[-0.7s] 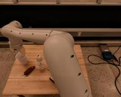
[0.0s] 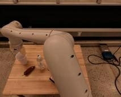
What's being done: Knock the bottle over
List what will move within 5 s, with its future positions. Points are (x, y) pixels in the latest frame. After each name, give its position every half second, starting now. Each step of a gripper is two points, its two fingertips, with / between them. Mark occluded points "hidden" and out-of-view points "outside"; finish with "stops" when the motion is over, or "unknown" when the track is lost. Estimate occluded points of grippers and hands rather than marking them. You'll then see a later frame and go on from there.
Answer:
small clear plastic bottle: (40, 62) (40, 62) (40, 62) (40, 62) (40, 62) (40, 62) (42, 63) (43, 63) (45, 65) (48, 67) (51, 69)
robot's right gripper: (24, 56)/(11, 52) (24, 56)/(11, 52) (24, 56)/(11, 52) (24, 56)/(11, 52) (28, 57)/(16, 53) (35, 61)/(24, 56) (42, 62)/(32, 56) (46, 62)/(36, 56) (47, 63)/(37, 57) (52, 68)/(42, 60) (54, 70)/(45, 61)

